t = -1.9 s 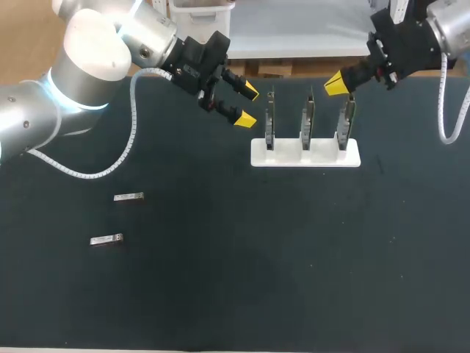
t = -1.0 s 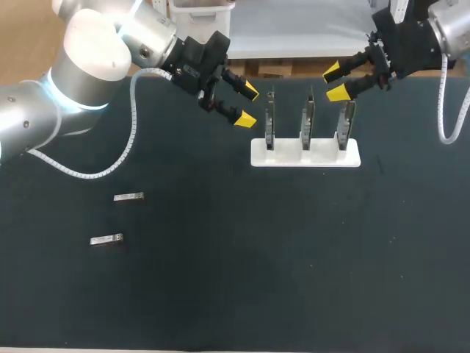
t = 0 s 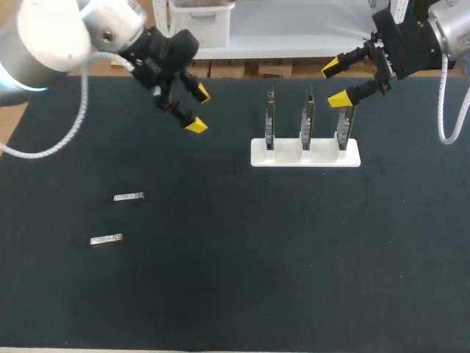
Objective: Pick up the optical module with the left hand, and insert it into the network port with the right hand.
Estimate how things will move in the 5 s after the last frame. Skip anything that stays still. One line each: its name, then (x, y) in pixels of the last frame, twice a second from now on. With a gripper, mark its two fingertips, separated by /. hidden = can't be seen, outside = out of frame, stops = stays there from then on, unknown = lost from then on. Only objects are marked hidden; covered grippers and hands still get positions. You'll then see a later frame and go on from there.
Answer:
robot's left gripper: (205, 101)/(202, 128) (156, 135)/(151, 167) (134, 158)/(130, 193) (124, 175)/(119, 210) (116, 186)/(114, 219) (118, 185)/(118, 218) (120, 185)/(120, 217) (121, 186)/(121, 218) (120, 187)/(121, 220) (120, 195)/(121, 213) (121, 200)/(121, 204)

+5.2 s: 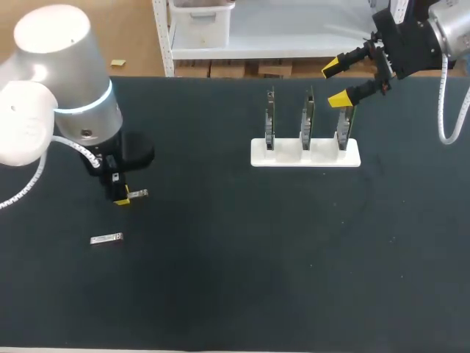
small silver optical module: (133, 195) (146, 155) (166, 96) (211, 57) (259, 26) (287, 33) (304, 44) (312, 55) (314, 63) (314, 68) (314, 71)
robot's left gripper: (124, 197)/(124, 201) (134, 172)/(135, 177) (159, 99)/(161, 103) (203, 54)/(205, 58) (260, 36)/(261, 40) (292, 44)/(292, 48) (304, 53)/(305, 57) (314, 65)/(315, 69) (315, 73)/(315, 77) (313, 80)/(313, 84) (314, 80)/(314, 84)

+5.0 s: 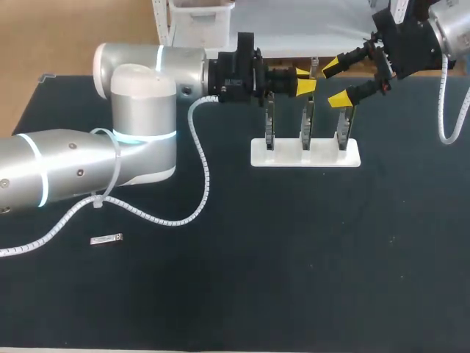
robot's right gripper: (329, 101)/(324, 74) (329, 101)/(324, 74) (329, 101)/(324, 74) (329, 101)/(324, 74) (329, 101)/(324, 74) (329, 101)/(324, 74) (329, 101)/(324, 74) (329, 101)/(324, 74) (329, 89)/(325, 61) (327, 80)/(323, 53) (317, 80)/(313, 55)

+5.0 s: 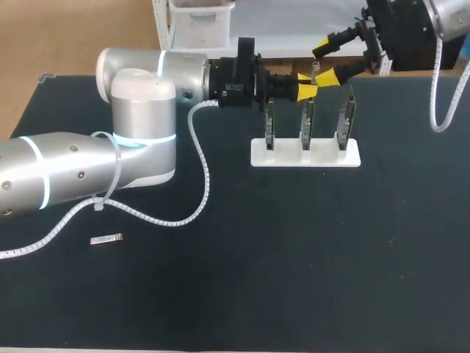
robot's left gripper: (315, 85)/(316, 89) (315, 85)/(316, 89) (315, 85)/(316, 89) (315, 86)/(316, 89) (315, 80)/(317, 95) (312, 74)/(314, 101) (304, 77)/(305, 106) (298, 85)/(301, 112) (299, 90)/(301, 117) (297, 93)/(298, 120) (297, 94)/(298, 121)
robot's right gripper: (317, 80)/(313, 55) (314, 81)/(310, 56) (313, 74)/(311, 62) (313, 72)/(312, 68) stops

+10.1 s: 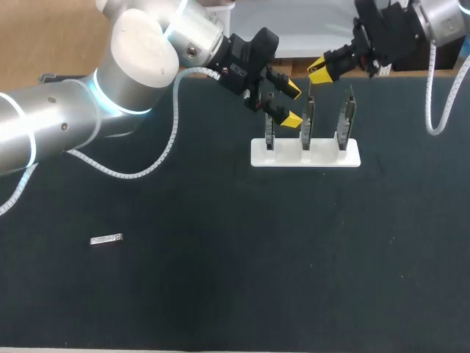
robot's right gripper: (311, 77)/(310, 73) (310, 79)/(310, 75) (311, 80)/(310, 76) (310, 79)/(309, 75) (310, 81)/(309, 77) (311, 78)/(310, 74) (311, 81)/(310, 77) (311, 85)/(310, 81) (310, 88)/(309, 77) (314, 84)/(309, 59) (311, 67)/(308, 52)

